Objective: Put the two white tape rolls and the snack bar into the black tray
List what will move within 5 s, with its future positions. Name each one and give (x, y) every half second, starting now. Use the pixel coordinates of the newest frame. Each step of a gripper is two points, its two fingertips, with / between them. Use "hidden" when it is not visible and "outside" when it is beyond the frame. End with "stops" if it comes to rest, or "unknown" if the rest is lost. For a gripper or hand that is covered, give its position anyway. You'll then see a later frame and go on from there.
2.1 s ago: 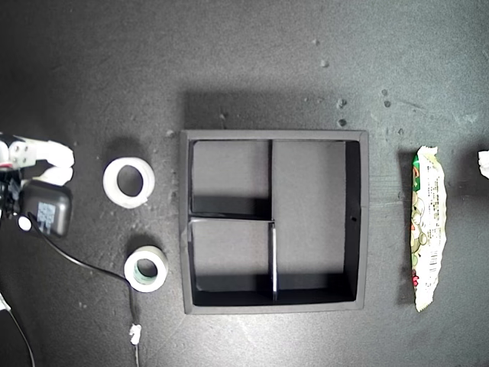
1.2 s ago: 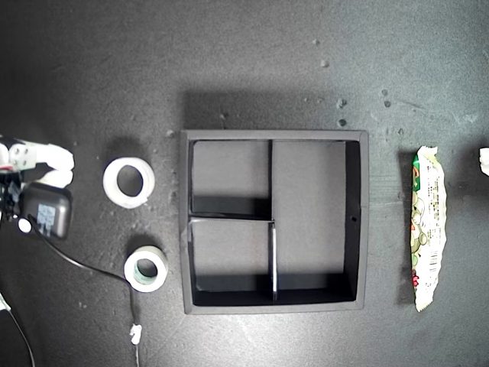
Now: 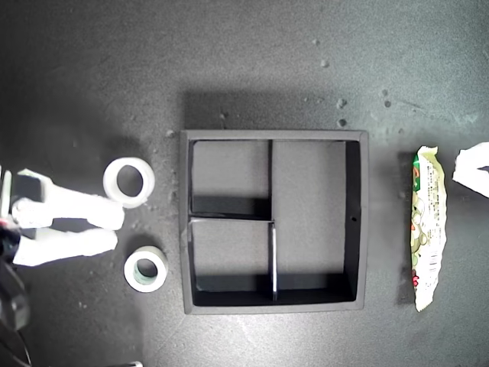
white tape roll: (128, 182) (128, 182) (128, 182) (128, 182) (128, 176) (129, 170) (131, 175) (165, 198) (192, 192) (216, 188) (225, 193)
wrapped snack bar: (428, 228) (428, 228) (428, 228) (428, 228) (428, 228) (430, 228) (436, 229) (428, 266) (380, 278) (333, 276) (299, 232)
robot's left gripper: (125, 226)/(127, 218) (127, 210)/(132, 195) (117, 199)/(129, 180) (112, 214)/(124, 197) (118, 197)/(128, 179) (124, 185)/(125, 184) (133, 195)/(134, 193) (163, 214)/(164, 213) (203, 213)/(204, 211) (199, 204)/(208, 192) (173, 210)/(185, 190)
robot's right gripper: (446, 175)/(447, 170) (481, 216)/outside (460, 245)/(441, 225) (447, 268)/(419, 254) (449, 273)/(420, 261) (442, 239)/(410, 229) (437, 228)/(425, 224) (421, 265)/(416, 264) (334, 287)/(329, 289) (335, 283)/(315, 287) (368, 253)/(334, 255)

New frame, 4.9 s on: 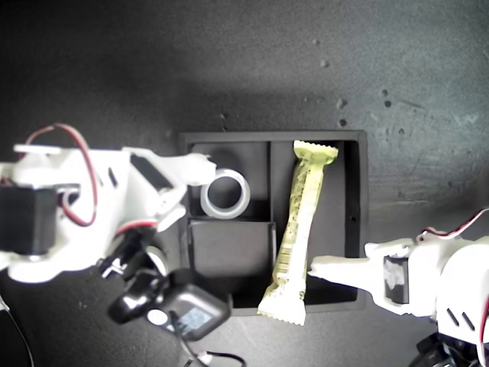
white tape roll: (146, 269) (146, 269) (146, 269) (137, 265) (127, 261) (146, 263) (184, 269) (222, 274) (221, 271) (237, 278) (224, 276)
robot's left gripper: (185, 203)/(199, 183) (154, 302)/(161, 289) (145, 297)/(150, 283) (143, 296)/(148, 284) (141, 270)/(142, 266) (135, 270)/(136, 268) (201, 292)/(203, 290) (219, 288)/(220, 286) (220, 285)/(222, 283) (223, 303)/(237, 285) (238, 315)/(255, 295)
robot's right gripper: (360, 256)/(326, 258) (437, 277)/(420, 267) (451, 265)/(441, 249) (457, 247)/(454, 239) (465, 259)/(465, 257) outside (475, 194)/(475, 194) (466, 188)/(467, 188) (464, 185)/(464, 185) stops

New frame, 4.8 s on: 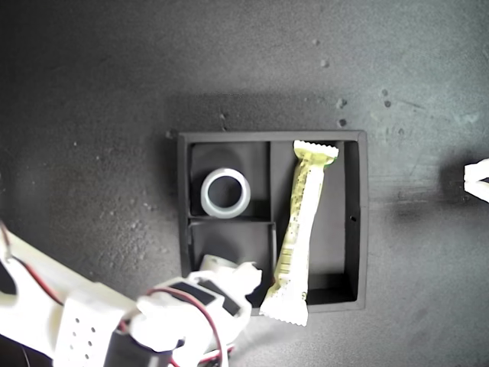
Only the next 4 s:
white tape roll: (219, 275) (231, 278) (238, 279) (243, 280) stops
robot's left gripper: (224, 307)/(240, 288) (225, 297)/(240, 277) (92, 212)/(92, 210) (64, 183)/(64, 183) (61, 180)/(61, 180) (74, 179)/(74, 179) (68, 179)/(68, 177) (64, 181)/(64, 180) unknown
robot's right gripper: (464, 185)/(464, 184) (464, 185)/(464, 184) (464, 183)/(464, 183) (479, 170)/(479, 169) (483, 179)/(483, 179) (483, 180)/(483, 180) (483, 173)/(483, 173) (483, 174)/(483, 174) unknown

